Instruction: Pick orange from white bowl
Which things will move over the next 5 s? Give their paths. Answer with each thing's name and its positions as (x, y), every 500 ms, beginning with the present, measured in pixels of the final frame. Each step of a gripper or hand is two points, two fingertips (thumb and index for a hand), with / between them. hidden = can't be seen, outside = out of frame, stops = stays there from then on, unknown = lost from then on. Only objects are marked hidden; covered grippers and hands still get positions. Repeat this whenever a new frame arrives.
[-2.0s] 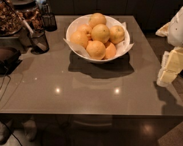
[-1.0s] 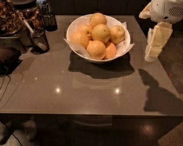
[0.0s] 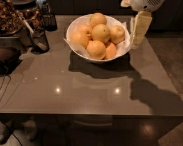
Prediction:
robot gripper: (134, 48)/(122, 5) (122, 41)/(115, 2) (118, 38)/(113, 1) (116, 36)/(110, 1) (116, 36)/(106, 1) (113, 35)/(98, 5) (111, 34)/(99, 11) (111, 36)/(99, 13) (110, 38)/(99, 15) (110, 40)/(99, 17) (109, 41)/(98, 19)
human hand on the right: outside outside outside outside outside outside (137, 22)/(140, 24) (118, 17)/(119, 19) (98, 12)/(97, 14) (82, 8)/(80, 10) (74, 4)/(72, 6)

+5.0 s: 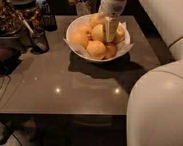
yellowish orange: (101, 34) (101, 34) (101, 34) (101, 34) (100, 34) (100, 33) (99, 30) (99, 27) (100, 21) (101, 23) (101, 25)
robot gripper: (109, 41)/(98, 19) (107, 43)/(97, 20) (106, 44)/(96, 22) (106, 44)/(96, 23) (105, 43)/(97, 24) (105, 42)/(96, 23) (104, 39)/(96, 20) (105, 36)/(96, 16) (106, 31)/(96, 11) (106, 34)/(96, 12) (106, 36)/(96, 14)
human hand on the left: outside outside outside (58, 11)/(56, 14) (66, 11)/(65, 15) (95, 10)/(93, 13) (126, 4)/(126, 9) (139, 5)/(140, 12) outside outside outside

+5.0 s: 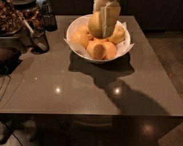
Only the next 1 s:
yellowish orange: (101, 25) (103, 28) (106, 39)
robot gripper: (106, 36)/(96, 14) (108, 40)/(98, 17) (110, 52)/(101, 25)

